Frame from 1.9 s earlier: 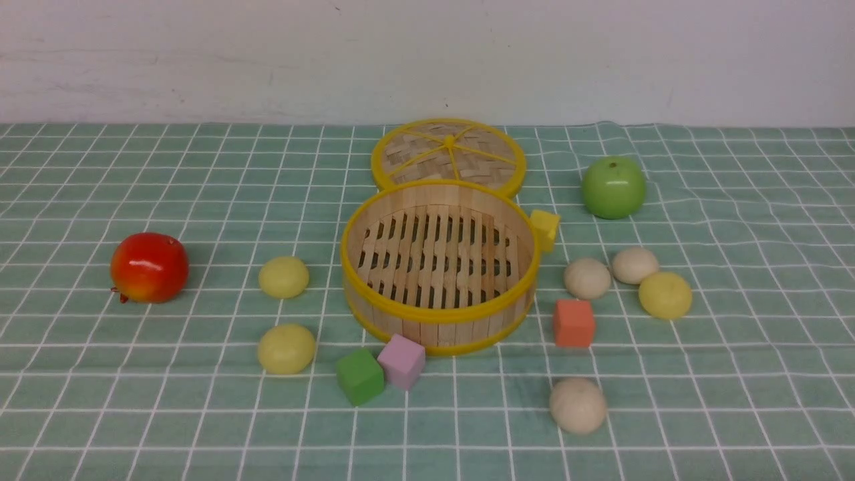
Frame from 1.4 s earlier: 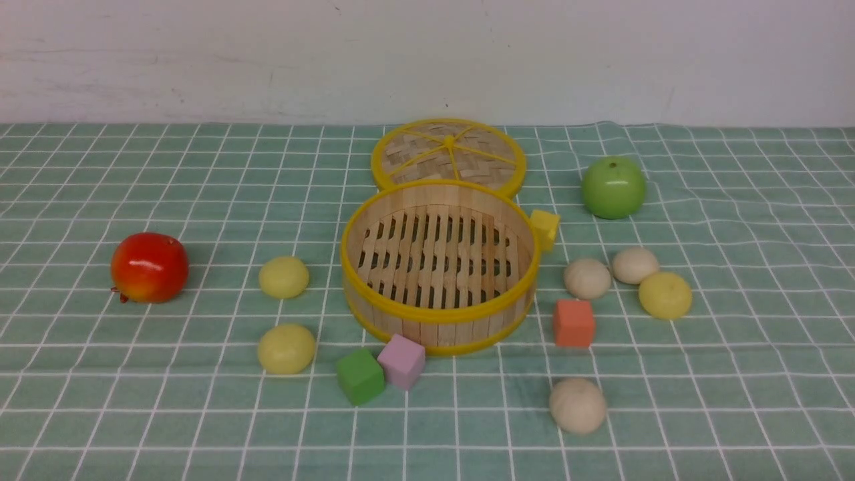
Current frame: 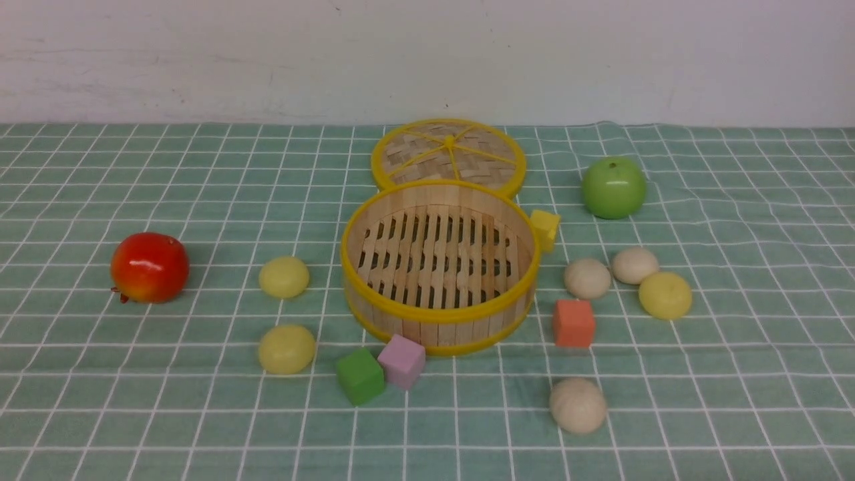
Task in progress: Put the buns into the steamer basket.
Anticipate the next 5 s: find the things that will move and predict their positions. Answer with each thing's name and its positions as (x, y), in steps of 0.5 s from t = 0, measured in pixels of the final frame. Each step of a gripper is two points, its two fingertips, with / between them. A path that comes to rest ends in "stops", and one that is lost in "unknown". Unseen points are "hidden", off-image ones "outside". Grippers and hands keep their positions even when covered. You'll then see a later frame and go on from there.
robot's left gripper: outside outside (107, 233)/(141, 221) (228, 290)/(258, 287) (269, 333)/(295, 335) (281, 320)/(306, 322) (276, 324)/(301, 325) (271, 324)/(297, 324) (270, 331)/(296, 332) (273, 335)/(298, 336) (285, 340)/(285, 340)

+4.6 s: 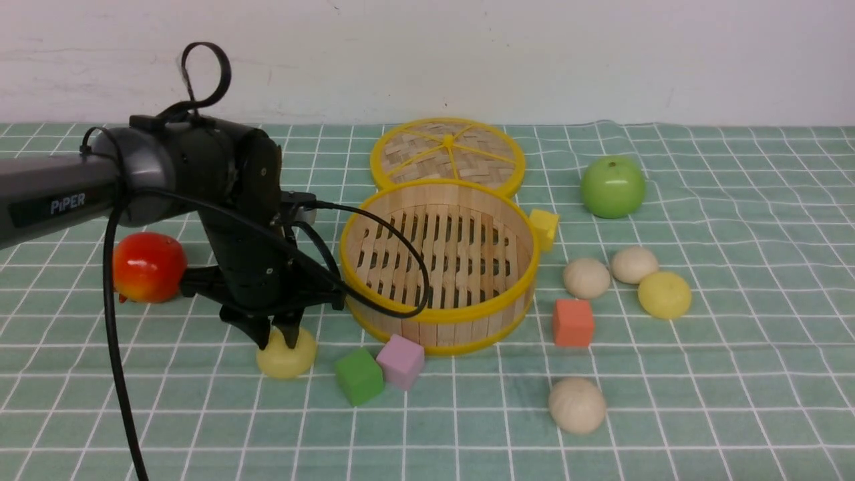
yellow bun: (286, 353) (277, 346) (314, 320) (380, 281) (406, 267) stops
yellow bun: hidden hidden hidden (283, 278) (283, 278) (283, 278) (283, 278) (283, 278) (283, 279) (294, 260) (349, 174)
robot's left gripper: (273, 337)/(299, 338) (284, 341)/(284, 341) (280, 270)/(280, 270) (411, 223)/(411, 223) (409, 245)/(420, 246) (373, 207)/(419, 207) (276, 205)/(318, 206) (243, 212)/(274, 214) (273, 257)/(300, 258) (286, 268)/(286, 268) (368, 151)/(368, 151)

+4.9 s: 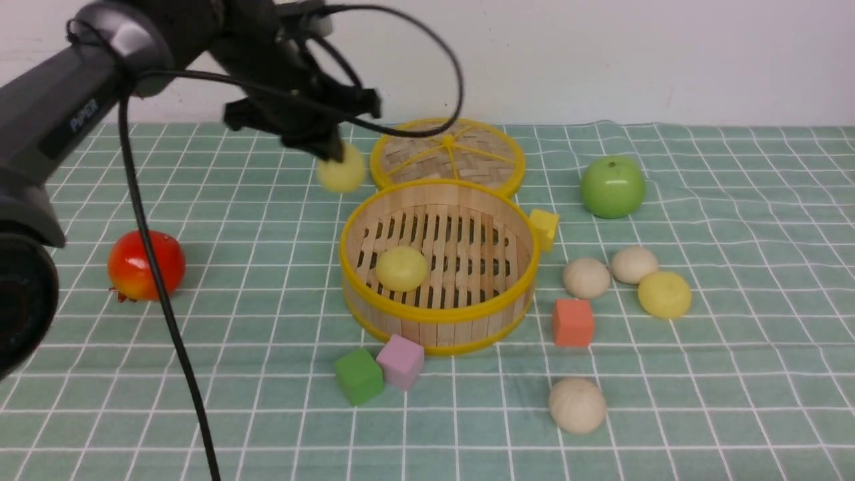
yellow bun: (341, 168) (381, 197) (415, 221) stops
robot's left gripper: (339, 154)/(339, 154) (429, 197)/(434, 196) (406, 196)/(438, 193) outside (59, 314)/(59, 314) (61, 338)/(61, 338) outside outside outside stops

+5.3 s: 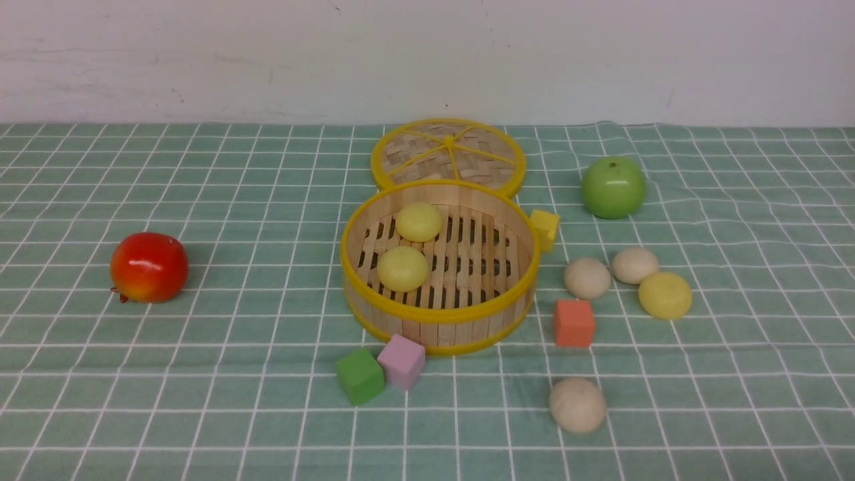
white bun: (577, 405) (577, 405) (577, 405) (577, 405) (577, 405) (578, 408) (565, 381) (480, 242) (456, 286) stops
robot's right gripper: outside outside outside (657, 303)/(683, 296) (569, 369)/(593, 358) (561, 408)/(584, 396) (569, 387)/(571, 386) (474, 221)/(476, 220) (455, 285)/(460, 283) (507, 220)/(543, 213) (576, 239)/(601, 236)

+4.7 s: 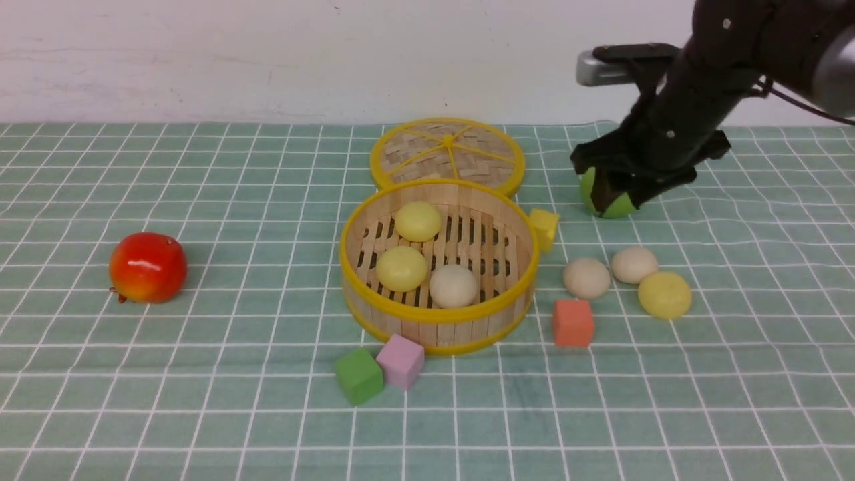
white bun: (586, 278) (586, 278) (588, 279) (544, 267) (500, 255) (478, 249) stops
white bun: (635, 265) (635, 265) (635, 265) (635, 265) (635, 265) (635, 265) (635, 265) (631, 267) (608, 237) (515, 223) (461, 216)
robot's right gripper: (588, 203)/(623, 199) (573, 255)/(598, 251) (577, 273)/(597, 270) (571, 202)/(573, 202) (479, 242)/(483, 241) (494, 204)/(534, 196) (611, 243)/(642, 234) (618, 261)/(645, 255) (612, 231)/(615, 230) (468, 181)/(470, 181) (462, 206)/(472, 205)

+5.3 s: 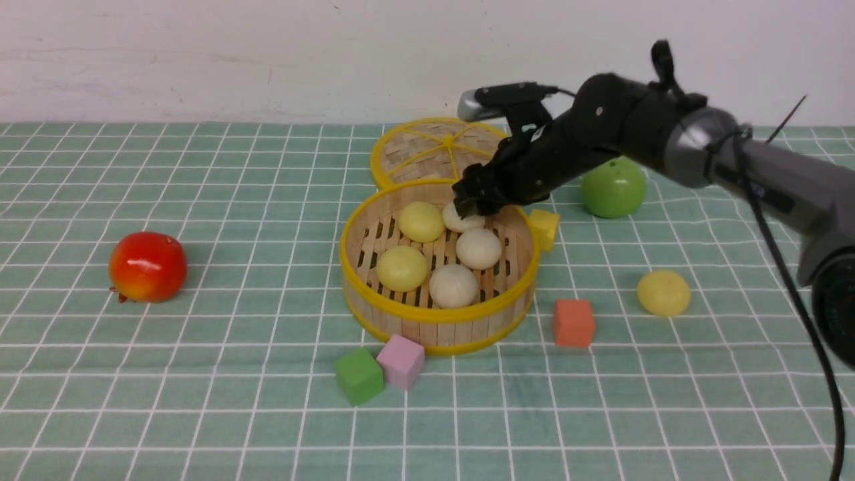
yellow bun: (663, 293) (663, 293) (663, 293) (663, 293) (655, 280) (640, 250) (557, 241) (501, 255) (508, 270) stops
robot's right gripper: (458, 207)/(491, 199) (668, 152)/(716, 150) (654, 267)/(686, 263) (652, 280)/(674, 277) (666, 266)/(666, 266) (644, 234)/(644, 234) (528, 197)/(529, 197) (504, 241)/(504, 241) (508, 262)/(508, 262) (507, 237)/(534, 232) (684, 127)/(703, 124)

